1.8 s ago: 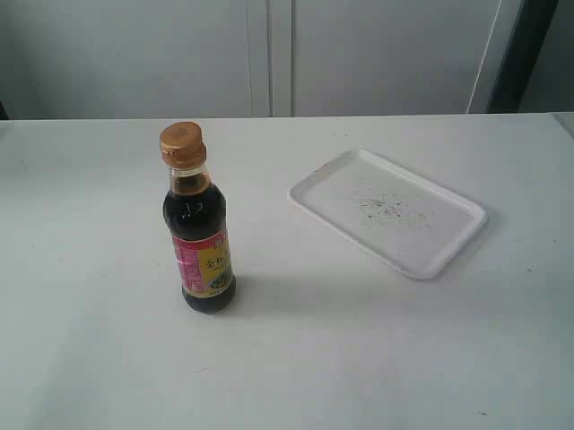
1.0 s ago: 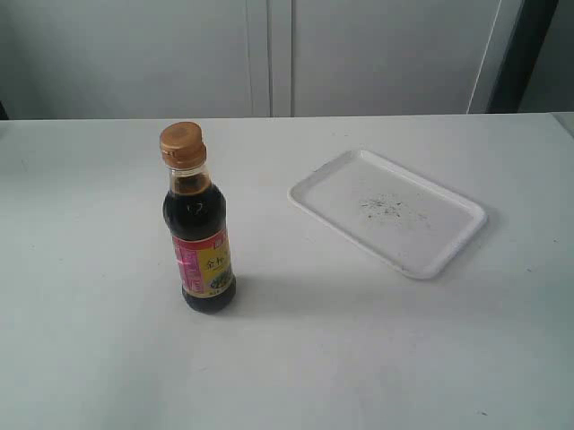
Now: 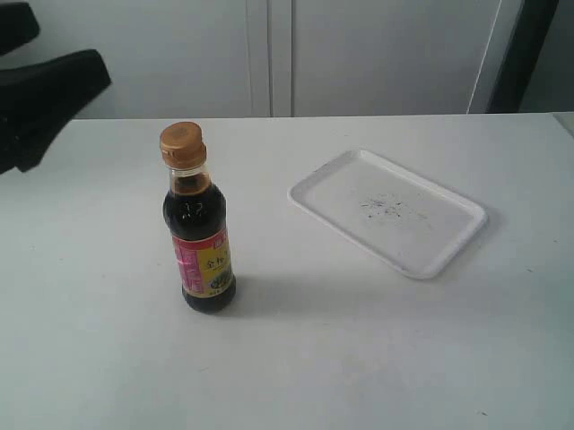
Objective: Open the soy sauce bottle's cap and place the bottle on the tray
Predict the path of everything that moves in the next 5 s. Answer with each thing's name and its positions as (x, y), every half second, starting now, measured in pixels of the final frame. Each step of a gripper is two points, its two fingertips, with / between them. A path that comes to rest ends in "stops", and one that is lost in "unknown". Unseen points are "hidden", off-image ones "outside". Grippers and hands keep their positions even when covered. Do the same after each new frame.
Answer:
robot's left gripper: (46, 19)/(110, 60) (143, 63)/(206, 93) (184, 118)/(240, 148) (192, 173)/(243, 209) (194, 205)/(243, 242) (195, 220)/(243, 261) (202, 224)/(235, 252) (203, 225)/(236, 255) (206, 227)/(238, 258) stops

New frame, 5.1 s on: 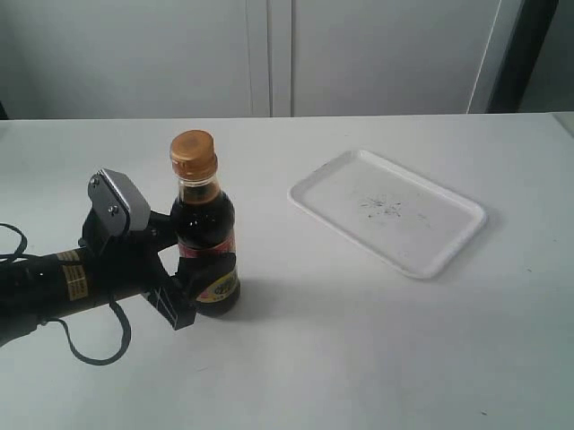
robot's right gripper: outside outside (423, 26)/(423, 26) (319, 80)/(319, 80) (232, 127)/(232, 127) (221, 134)/(221, 134) (203, 135)/(203, 135) (199, 136)/(199, 136) (196, 123)/(196, 122) (187, 124)/(187, 124) (139, 102)/(140, 102)

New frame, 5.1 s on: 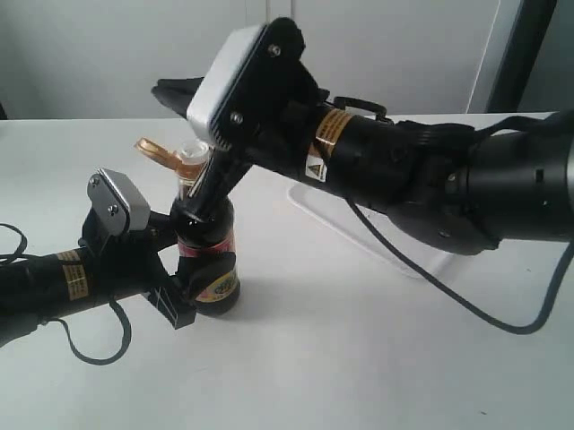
soy sauce bottle with orange flip cap: (205, 226) (205, 226) (205, 226) (204, 226) (204, 224) (196, 185) (262, 140) (309, 118) (356, 117) (373, 137) (379, 140)
robot's left gripper: (206, 225)/(238, 257) (206, 225)/(238, 257) (206, 225)/(238, 257) (205, 225)/(237, 256) (205, 221)/(237, 252) (198, 187)/(235, 214) (265, 138)/(303, 169) (301, 120)/(340, 147) (354, 119)/(392, 142) (370, 138)/(409, 160) (362, 138)/(402, 155)
robot's right gripper: (160, 86)/(160, 86) (282, 118)/(282, 118) (433, 174)/(433, 174) (500, 165)/(500, 165) (504, 145)/(504, 145) (502, 136)/(502, 136) (497, 148)/(498, 148) (507, 143)/(507, 143) (504, 139)/(505, 139) stops

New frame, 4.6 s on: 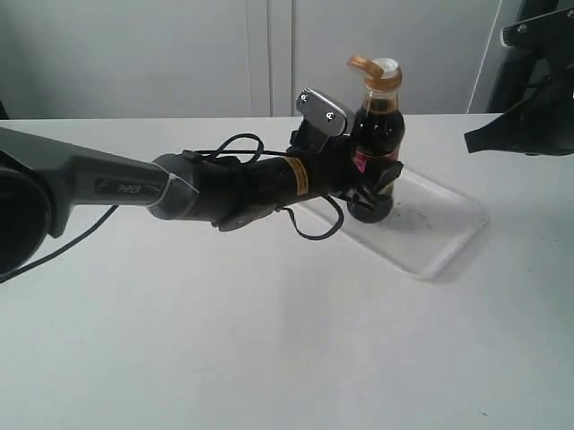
robot's left gripper: (368, 141)/(407, 162) (363, 134)/(404, 150) (375, 128)/(417, 146) (373, 141)/(414, 159) (371, 124)/(431, 146) (373, 72)/(440, 96) (372, 19)/(446, 42) outside outside outside (61, 121)/(65, 122)

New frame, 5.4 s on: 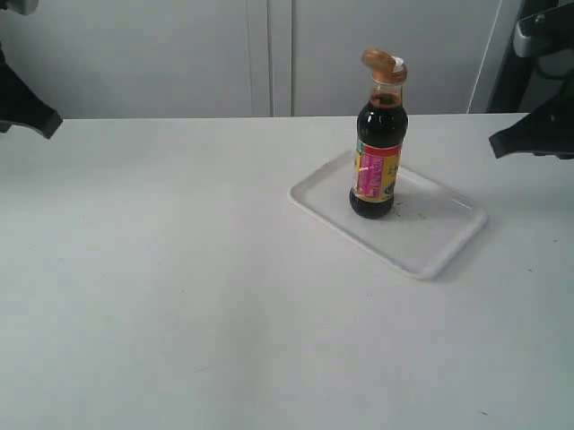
robot's left gripper: (7, 112)/(11, 113) outside outside outside outside outside outside outside outside outside outside
robot's right gripper: (533, 147)/(533, 147) outside outside outside outside outside stops

